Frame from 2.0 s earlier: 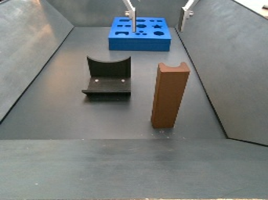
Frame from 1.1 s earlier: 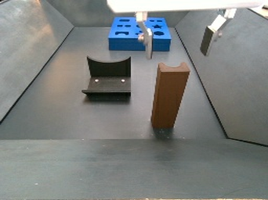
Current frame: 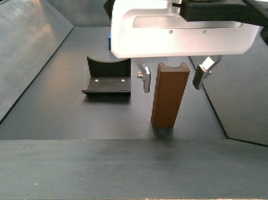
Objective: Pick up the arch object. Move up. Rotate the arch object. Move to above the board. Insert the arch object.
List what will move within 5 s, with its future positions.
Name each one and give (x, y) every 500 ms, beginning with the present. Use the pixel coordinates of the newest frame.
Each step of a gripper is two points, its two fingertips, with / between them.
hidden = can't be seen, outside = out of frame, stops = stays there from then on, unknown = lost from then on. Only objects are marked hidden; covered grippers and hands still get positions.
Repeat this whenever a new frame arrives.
brown arch block: (169, 95) (172, 94) (172, 96) (168, 93) (175, 73) (176, 40) (175, 18) (173, 13) stops
gripper: (150, 89)/(193, 87) (163, 87)/(182, 86) (162, 89)/(181, 88) (160, 85)/(179, 84) (164, 64)/(185, 64) (167, 31)/(187, 31) (167, 4)/(185, 5) outside outside/(184, 0) outside/(184, 1) outside/(182, 0)

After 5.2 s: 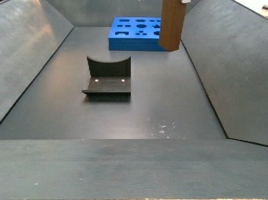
brown arch block: (174, 14) (174, 14) (173, 14) (173, 14) (173, 13) (174, 13) (174, 14) (173, 30) (170, 50) (169, 58) (169, 59)
gripper: outside/(181, 0) outside/(178, 0) outside/(175, 0) outside outside outside outside (182, 20)/(165, 20) (177, 42)/(162, 42) (184, 44)/(152, 43) (191, 19)/(155, 18)

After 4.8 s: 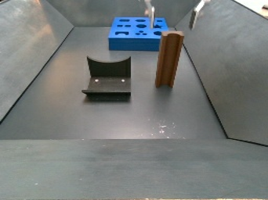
gripper: (188, 28)/(154, 27) (190, 19)/(156, 20) (186, 17)/(160, 23) (181, 16)/(165, 25) (176, 15)/(171, 26) (170, 14)/(179, 26) (164, 15)/(185, 26) (160, 16)/(189, 25) (157, 17)/(192, 23) (156, 19)/(192, 21) (156, 27)/(191, 28)

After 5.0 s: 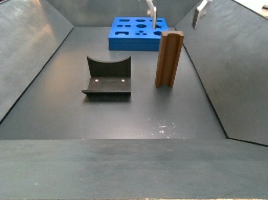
brown arch block: (169, 59) (169, 59) (174, 50) (173, 31) (172, 12) (171, 0) hidden hidden hidden hidden (124, 0)
gripper: (156, 27)/(191, 28) (154, 47)/(186, 47) (167, 40)/(181, 39) (173, 12)/(190, 11) outside outside outside outside outside outside outside

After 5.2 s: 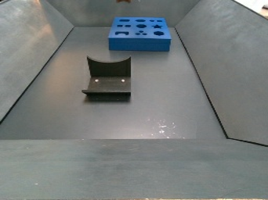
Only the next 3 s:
brown arch block: (124, 0) (118, 0) (120, 8) (121, 10) (121, 14) (121, 19) (121, 22)
gripper: outside outside outside outside (115, 0)/(126, 0) (114, 7)/(125, 8) (116, 16)/(126, 16)

